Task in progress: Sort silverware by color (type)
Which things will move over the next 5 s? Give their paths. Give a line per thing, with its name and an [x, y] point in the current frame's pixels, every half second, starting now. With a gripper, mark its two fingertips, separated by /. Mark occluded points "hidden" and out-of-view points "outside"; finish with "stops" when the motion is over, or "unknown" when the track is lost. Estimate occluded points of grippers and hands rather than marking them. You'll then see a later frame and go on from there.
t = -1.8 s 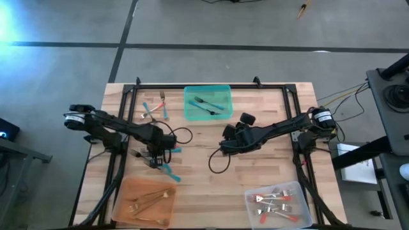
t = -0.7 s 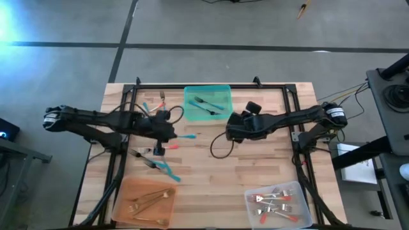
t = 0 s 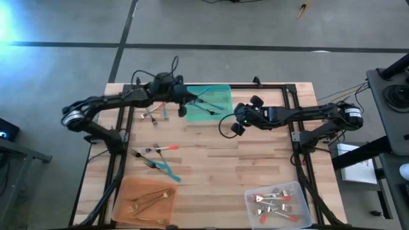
teal-handled dark fork: [196, 98] [206, 100] [210, 103] stops
red-handled silver fork: [153, 111] [153, 111] [153, 111] [153, 111] [153, 111] [153, 111] [153, 111] [153, 111] [153, 111] [166, 108] [178, 106]
robot's left gripper: [197, 97]/[197, 97] [202, 103]/[202, 103] [204, 102]/[204, 103] [195, 106]/[195, 109] [161, 112]/[162, 115] [154, 109]/[156, 111] [153, 109]/[155, 111] [151, 110]/[153, 112] [151, 112]/[152, 113] [148, 112]/[148, 112] [145, 102]/[145, 102]

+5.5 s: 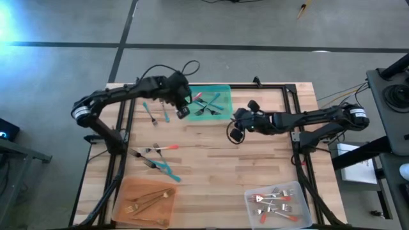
red-handled silver fork: [190, 103] [205, 100] [208, 105] [209, 108] [209, 108] [209, 109] [209, 110] [210, 111] [221, 117] [232, 124] [259, 174]
robot's left gripper: [187, 104]/[187, 104] [201, 99]/[201, 99] [207, 105]/[207, 105] [209, 107]/[209, 107] [210, 109]/[210, 109] [211, 111]/[211, 111] [211, 111]/[211, 111] [212, 113]/[212, 113] [212, 115]/[212, 115] [206, 118]/[206, 118] [203, 121]/[203, 121]
robot's right gripper: [231, 118]/[233, 115] [217, 113]/[218, 110] [209, 108]/[212, 106] [209, 105]/[212, 103] [209, 105]/[211, 103] [209, 105]/[211, 104] [209, 105]/[211, 103] [210, 103]/[210, 103] [216, 97]/[216, 97] [230, 119]/[230, 119] [256, 183]/[256, 183]

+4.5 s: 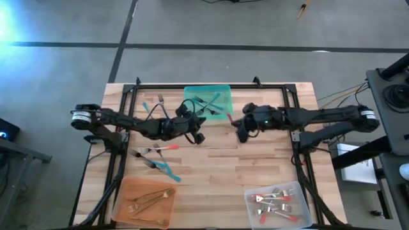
red-handled silver fork: [233, 124] [261, 178] [267, 204] [264, 210] [263, 213] stops
blue-handled silver fork: [150, 114] [150, 114] [150, 114] [150, 114] [150, 114] [150, 114] [150, 114] [150, 114] [151, 114] [156, 111] [176, 101]
robot's left gripper: [206, 118]/[206, 118] [203, 122]/[203, 122] [203, 123]/[203, 123] [185, 125]/[185, 125] [162, 126]/[162, 126] [155, 112]/[158, 114] [147, 112]/[152, 112] [151, 118]/[155, 118] [154, 119]/[155, 119] [154, 120]/[154, 120] [168, 108]/[168, 108]
robot's right gripper: [231, 123]/[231, 123] [258, 186]/[258, 186] [272, 206]/[272, 206] [266, 204]/[266, 200] [237, 167]/[237, 164] [227, 142]/[227, 138] [228, 137]/[229, 133] [230, 137]/[230, 133] [231, 137]/[231, 134] stops

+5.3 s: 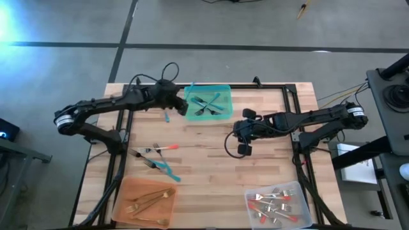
blue-handled silver fork: [186, 95] [191, 98] [197, 101] [201, 103] stops
robot's left gripper: [185, 101]/[185, 101] [200, 102]/[200, 102] [201, 107]/[201, 107] [198, 105]/[199, 106] [181, 107]/[183, 110] [165, 101]/[168, 103] [165, 109]/[168, 110] [163, 114]/[166, 115] [165, 114]/[168, 115] [166, 118]/[168, 119] [167, 117]/[167, 117]

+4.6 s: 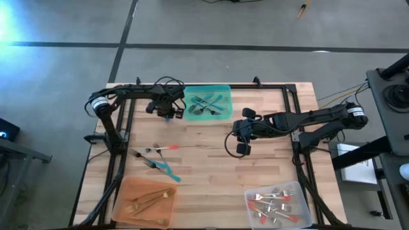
blue-handled silver fork: [165, 108] [171, 106] stops
robot's left gripper: [166, 119]/[168, 119] [167, 115]/[167, 115] [171, 105]/[171, 105] [171, 103]/[174, 104] [169, 100]/[172, 101] [172, 100]/[175, 102] [175, 103]/[178, 104] [172, 112]/[175, 114] [175, 106]/[179, 108] [174, 94]/[177, 95] [171, 102]/[175, 103]

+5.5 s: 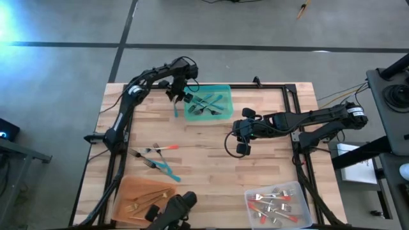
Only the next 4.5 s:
blue-handled silver fork: [174, 105] [174, 105] [174, 105] [174, 105] hidden hidden hidden hidden [175, 130] [176, 133]
robot's left gripper: [172, 102]/[175, 104] [174, 102]/[177, 104] [172, 105]/[175, 107] [178, 101]/[181, 102] [171, 115]/[174, 116] [176, 113]/[179, 115] [174, 116]/[177, 117] [174, 118]/[174, 118] [164, 140]/[164, 140] [165, 146]/[165, 146]

